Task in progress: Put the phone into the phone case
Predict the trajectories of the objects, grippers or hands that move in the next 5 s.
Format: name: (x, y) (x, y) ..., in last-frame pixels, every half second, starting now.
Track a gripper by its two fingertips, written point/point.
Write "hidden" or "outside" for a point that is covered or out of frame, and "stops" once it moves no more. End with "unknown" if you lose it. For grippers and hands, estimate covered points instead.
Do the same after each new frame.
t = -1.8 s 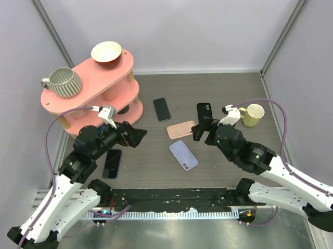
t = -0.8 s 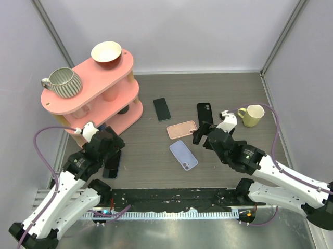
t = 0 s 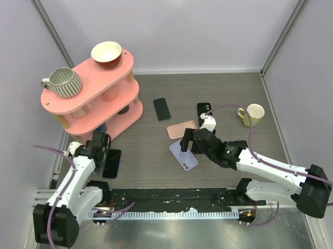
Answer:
black phone with blue edge: (112, 163) (112, 163) (116, 162) (139, 165) (142, 167) (143, 168) (150, 167) (153, 167) stops
robot's left gripper: (95, 170)/(101, 156) (98, 168)/(98, 167) (106, 164)/(106, 164) (131, 162)/(131, 162) (127, 159)/(127, 159) (129, 163)/(129, 163) (137, 164)/(138, 164) (134, 162)/(134, 162) (136, 167)/(136, 167) (139, 169)/(140, 169) (143, 168)/(143, 168)
robot's right gripper: (181, 143)/(198, 143) (182, 142)/(199, 142) (183, 142)/(201, 142) (178, 145)/(194, 145) (161, 159)/(174, 161) (149, 159)/(159, 162) (144, 148)/(152, 150) (151, 150)/(163, 147) (151, 161)/(162, 154) (152, 164)/(163, 157) (148, 168)/(159, 162)

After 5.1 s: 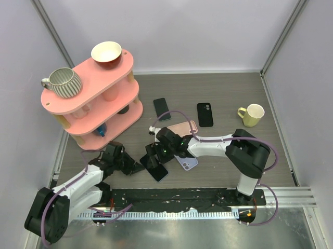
black phone with blue edge: (154, 167) (154, 166) (155, 166) (166, 153) (188, 141) (205, 143) (211, 143) (212, 144) (212, 145) (211, 146) (208, 148)
lavender phone case: (184, 155) (184, 155) (184, 155) (184, 155) (184, 155) (184, 155) (184, 155) (184, 155) (183, 157) (180, 161) (170, 157)
robot's left gripper: (143, 168)/(143, 168) (144, 168)/(144, 168) (144, 167)/(145, 167) (140, 159)/(144, 155) (138, 133)/(151, 132) (166, 139)/(174, 145) (170, 140)/(175, 145) (169, 138)/(174, 142) (171, 145)/(173, 146) (163, 159)/(164, 159) (156, 167)/(156, 166)
robot's right gripper: (148, 167)/(159, 161) (145, 160)/(154, 159) (154, 162)/(156, 162) (164, 154)/(166, 154) (192, 137)/(194, 137) (208, 139)/(209, 139) (214, 140)/(215, 140) (215, 140)/(216, 141) (214, 141)/(216, 141) (214, 142)/(215, 142) (210, 144)/(212, 144)

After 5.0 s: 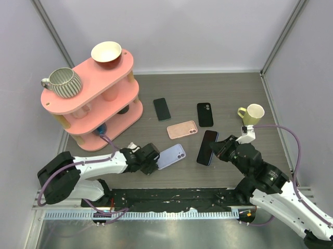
black phone with blue edge: (208, 148) (199, 152) (189, 154) (184, 153) (184, 154) (185, 156) (182, 157) (180, 159) stops
lavender phone case: (170, 157) (169, 154) (169, 154) (169, 154) (173, 158) (176, 161) (176, 161) (176, 161) (178, 160) stops
robot's left gripper: (156, 167)/(156, 166) (152, 156)/(159, 147) (149, 140)/(149, 140) (151, 153)/(151, 153) (162, 163)/(162, 162) (164, 161)/(164, 161) (162, 160)/(163, 160) (165, 161)/(165, 161) (169, 162)/(169, 162) stops
robot's right gripper: (210, 144)/(212, 144) (202, 149)/(203, 149) (193, 150)/(194, 151) (187, 150)/(188, 151) (186, 149)/(187, 150) (187, 152)/(188, 152) (184, 152)/(185, 152) (184, 155)/(185, 156) (181, 154)/(182, 155) (179, 153)/(180, 153) (177, 153)/(184, 156)

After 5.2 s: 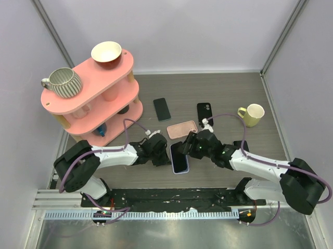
robot's right gripper: (179, 149)/(187, 152) (185, 149)/(193, 150) (186, 156)/(188, 156) (183, 156)/(184, 156) (182, 156)/(185, 156) (181, 156)/(184, 156) (179, 155)/(186, 156) (177, 153)/(184, 154) (178, 154)/(184, 156) (178, 157)/(183, 158) (178, 160)/(180, 161)

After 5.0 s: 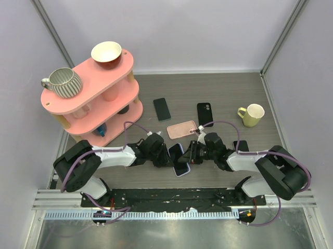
black phone with blue edge: (179, 160) (179, 158) (178, 150) (179, 152) (180, 157) (180, 159) (179, 160) (179, 160) (178, 154) (177, 151) (176, 151)
lavender phone case: (179, 160) (179, 158) (178, 150) (179, 152) (180, 157) (180, 159) (179, 160) (179, 160) (178, 154) (177, 151) (176, 151)
robot's left gripper: (172, 165)/(173, 164) (162, 151)/(171, 148) (167, 150)/(174, 148) (177, 149)/(177, 149) (177, 154)/(178, 154) (178, 156)/(178, 157) (177, 158)/(177, 158) (177, 158)/(177, 158) (176, 151)/(176, 151) (174, 147)/(174, 147) (174, 148)/(174, 148)
robot's right gripper: (178, 160)/(180, 161) (180, 159)/(181, 159) (179, 151)/(180, 151) (180, 152)/(180, 152) (179, 147)/(181, 146) (180, 145)/(181, 145) (180, 144)/(181, 143) (179, 146)/(181, 144) (182, 161)/(183, 160) (183, 163)/(183, 162) (183, 163)/(183, 163)

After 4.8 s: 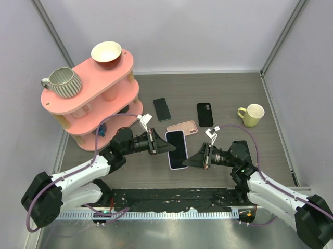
black phone with blue edge: (177, 149) (175, 152) (176, 159) (176, 162) stops
lavender phone case: (177, 149) (175, 152) (176, 159) (176, 163) stops
robot's left gripper: (174, 147)/(174, 147) (173, 150)/(174, 150) (174, 158)/(175, 158) (172, 161)/(175, 159) (161, 157)/(171, 154) (150, 140)/(167, 139) (138, 142)/(156, 143) (135, 141)/(153, 143) (135, 142)/(153, 144) (137, 143)/(154, 145) (139, 146)/(156, 148)
robot's right gripper: (183, 163)/(183, 163) (182, 157)/(186, 157) (190, 151)/(199, 154) (192, 151)/(202, 154) (199, 145)/(210, 151) (229, 144)/(238, 156) (233, 136)/(246, 147) (219, 128)/(235, 126) (222, 133)/(237, 129) (229, 144)/(246, 138) (230, 146)/(246, 142)

